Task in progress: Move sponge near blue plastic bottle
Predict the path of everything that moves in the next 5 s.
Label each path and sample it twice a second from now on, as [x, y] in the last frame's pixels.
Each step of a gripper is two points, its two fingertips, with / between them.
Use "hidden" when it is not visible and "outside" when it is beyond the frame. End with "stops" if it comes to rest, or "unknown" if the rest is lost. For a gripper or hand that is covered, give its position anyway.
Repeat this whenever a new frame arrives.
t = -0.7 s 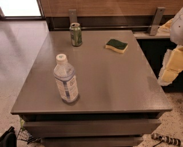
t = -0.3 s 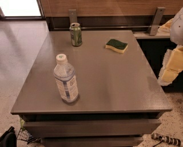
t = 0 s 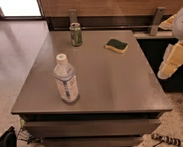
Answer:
robot gripper: [162, 76]/[160, 26] [154, 63]/[159, 22] [143, 55]/[154, 23] [133, 51]/[147, 26] [128, 52]/[143, 28] [121, 55]/[135, 35] [116, 57]/[130, 40] [114, 56]/[127, 41] [114, 53]/[124, 42] [115, 51]/[122, 43] [115, 50]/[122, 43]

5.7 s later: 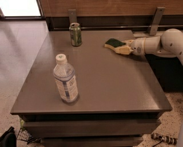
green and yellow sponge: [115, 45] [115, 45] [115, 45] [117, 44] [122, 39] [125, 38] [125, 47] [120, 65] [112, 78] [108, 83] [108, 83]
robot gripper: [116, 50]/[123, 42] [116, 50]/[123, 42] [116, 50]/[123, 42] [117, 50]/[124, 41] [122, 46]/[129, 35] [126, 45]/[134, 32] [127, 56]/[133, 41] [123, 74]/[127, 58] [116, 87]/[119, 71] [112, 92]/[115, 75] [112, 91]/[115, 75]

